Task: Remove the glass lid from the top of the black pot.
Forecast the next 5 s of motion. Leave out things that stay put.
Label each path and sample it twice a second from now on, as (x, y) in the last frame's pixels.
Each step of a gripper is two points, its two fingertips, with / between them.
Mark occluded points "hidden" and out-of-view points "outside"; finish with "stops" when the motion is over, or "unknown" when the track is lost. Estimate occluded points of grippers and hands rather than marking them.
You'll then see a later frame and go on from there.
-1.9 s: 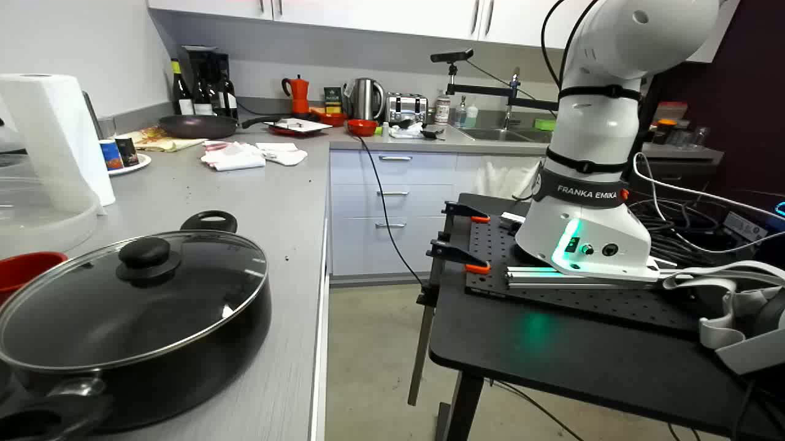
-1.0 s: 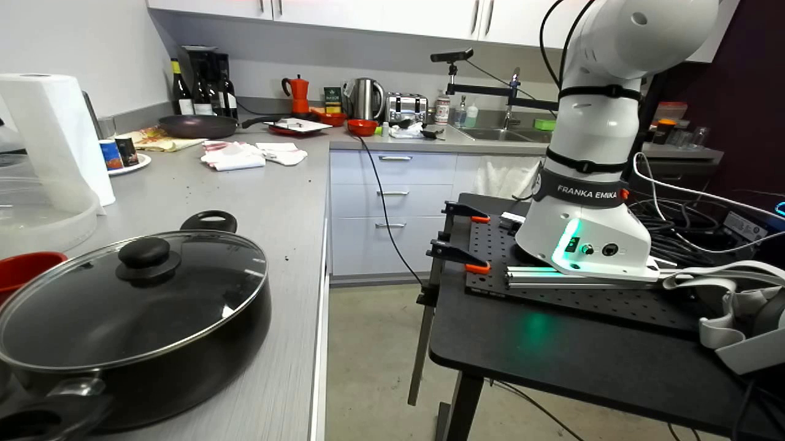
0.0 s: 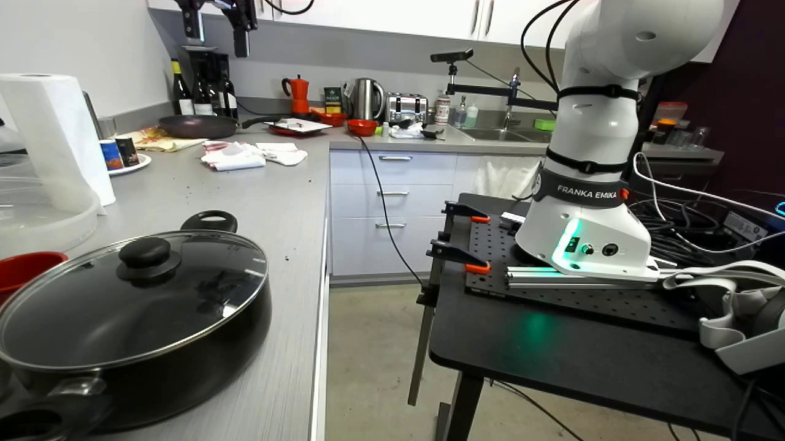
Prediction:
gripper: (242, 57)/(200, 46) (212, 91)/(173, 94) (176, 125)/(136, 139) (150, 168)/(107, 192) (151, 198)/(109, 229) (157, 219)/(116, 252) (159, 229)/(116, 262) (159, 232)/(112, 265) (166, 233)/(118, 266) (171, 240)/(131, 269) (159, 245)/(131, 263)

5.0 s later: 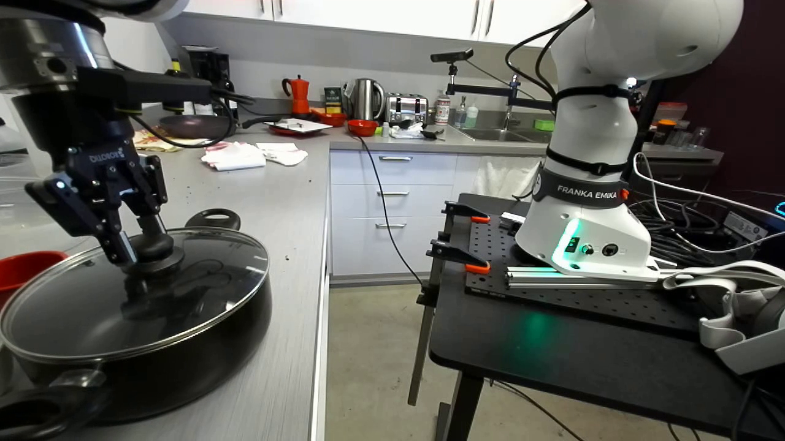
glass lid with black knob: (134, 292) (133, 292) (126, 245) (119, 194) (118, 148) (157, 129) (189, 126) (207, 151) (213, 182) (218, 205) (217, 214)
gripper: (159, 245)/(131, 263) (158, 244)/(130, 262) (146, 224)/(116, 240) (127, 166)/(93, 176) (141, 116)/(110, 120) (176, 100)/(150, 103) (202, 105)/(179, 108) (218, 131)/(197, 135) (224, 165)/(204, 169) (228, 188)/(210, 193) (228, 197)/(210, 202)

